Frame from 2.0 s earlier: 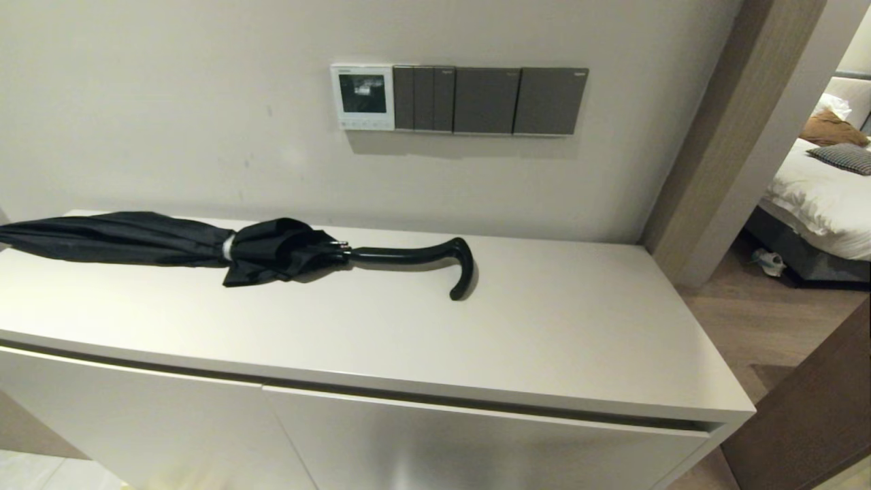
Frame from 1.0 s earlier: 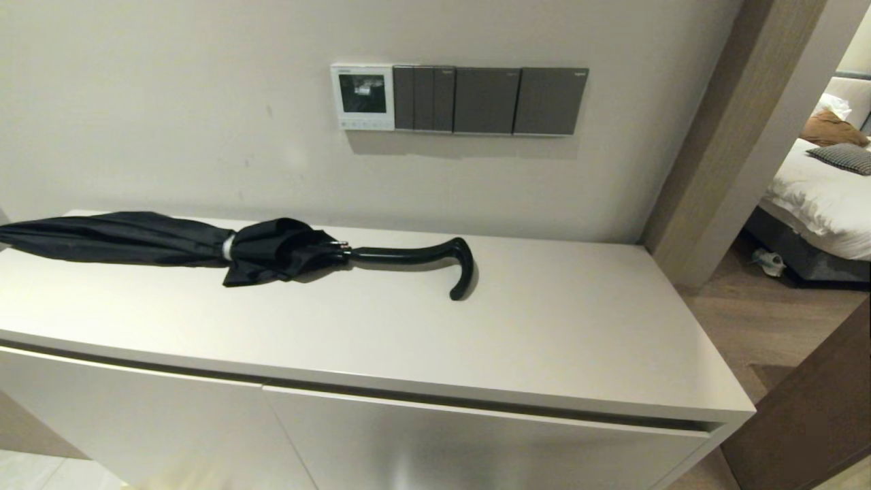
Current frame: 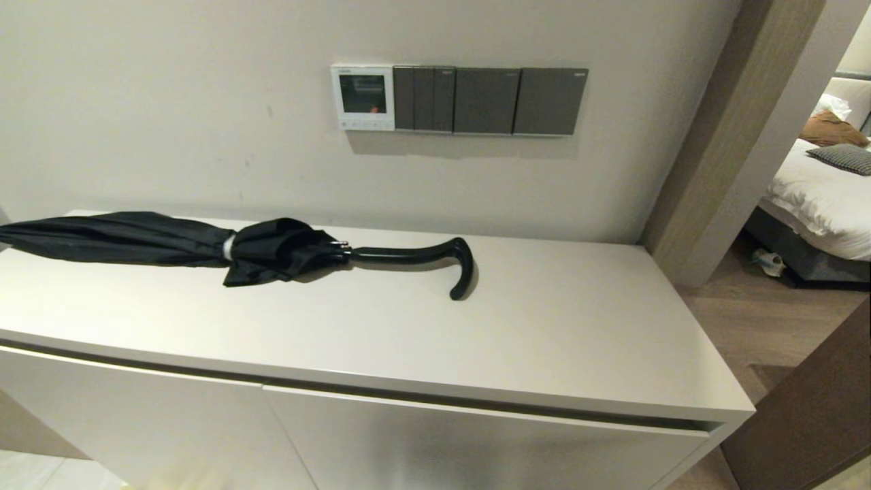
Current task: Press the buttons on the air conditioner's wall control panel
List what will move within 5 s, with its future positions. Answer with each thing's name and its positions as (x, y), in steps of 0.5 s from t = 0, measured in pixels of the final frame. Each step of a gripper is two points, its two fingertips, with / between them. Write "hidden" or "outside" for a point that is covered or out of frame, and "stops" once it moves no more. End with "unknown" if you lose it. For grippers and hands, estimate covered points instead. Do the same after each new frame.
black robot gripper: outside (93, 128)/(97, 133) (160, 118)/(164, 122) (243, 113)/(247, 116) (305, 119)/(309, 122) (352, 135)/(356, 138) (377, 142)/(381, 144) (383, 136)/(387, 138) (386, 132)/(390, 134) (387, 128)/(391, 130) (387, 124)/(391, 126)

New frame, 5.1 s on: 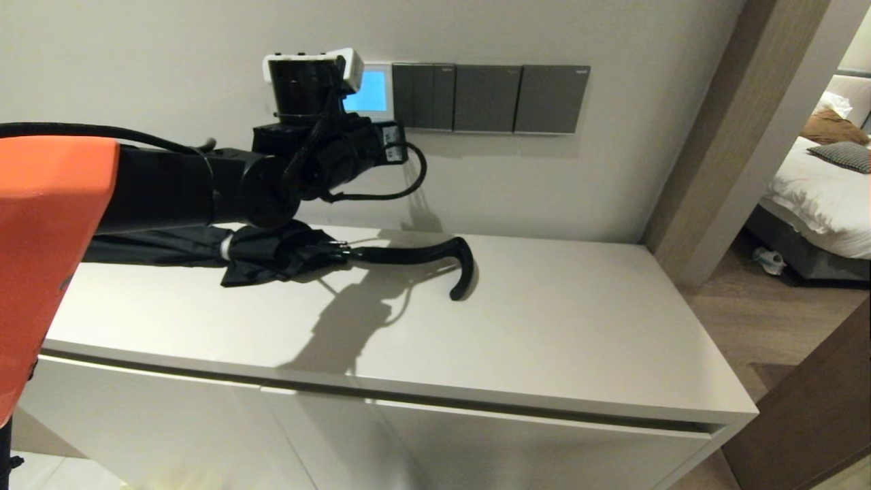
black robot gripper: (386, 124)/(391, 125) (383, 122)/(387, 124) (377, 118)/(381, 120) (374, 121)/(378, 123) (340, 146)/(345, 149) (241, 190)/(245, 193) (127, 256)/(132, 259) (19, 320)/(25, 325) (4, 357)/(6, 361) (41, 306)/(46, 310) (159, 204)/(165, 207)

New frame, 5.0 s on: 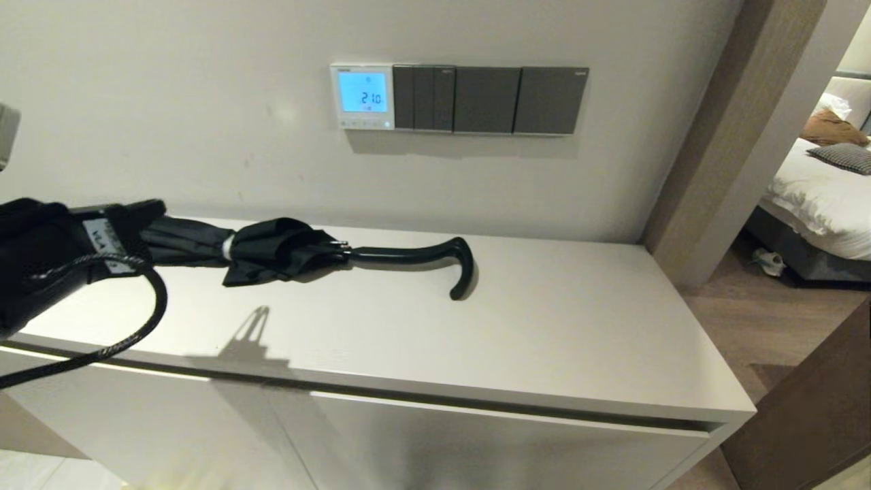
black robot gripper: (159, 204)/(165, 207) (258, 129)/(262, 132) (322, 113)/(326, 116) (362, 113)/(366, 115) (375, 121)/(379, 122) stops

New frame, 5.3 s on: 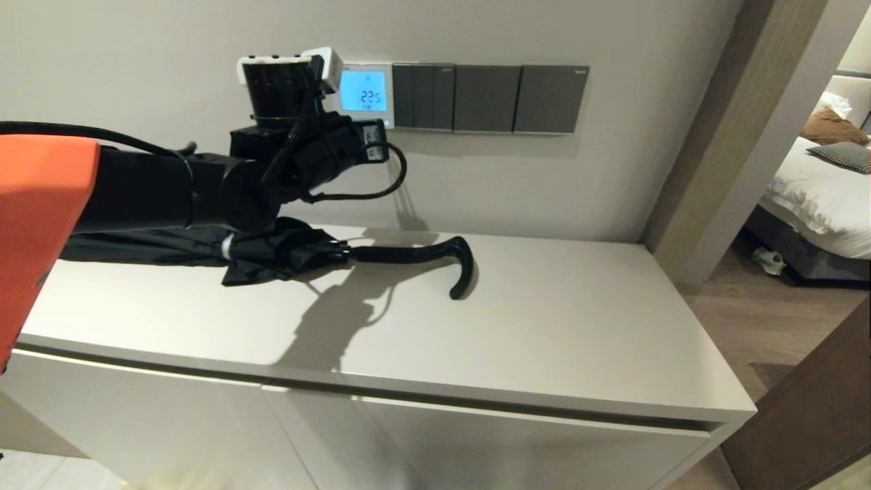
black robot gripper: (374, 124)/(378, 125) (372, 124)/(376, 125) (374, 124)/(378, 125) (359, 119)/(363, 121) (315, 111)/(321, 114) (214, 152)/(219, 155) (113, 250)/(119, 254) (69, 329)/(76, 333) (34, 404)/(41, 408) outside outside

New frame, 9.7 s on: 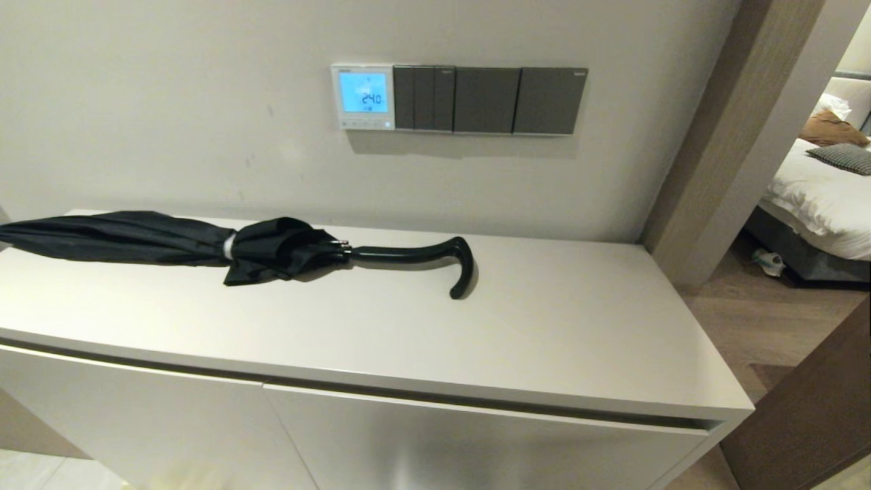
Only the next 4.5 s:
black robot gripper: outside outside outside outside outside (177, 88)/(181, 93) (224, 96)/(228, 99) (313, 109)/(317, 112) (357, 124)/(361, 127) (376, 123)/(380, 125)

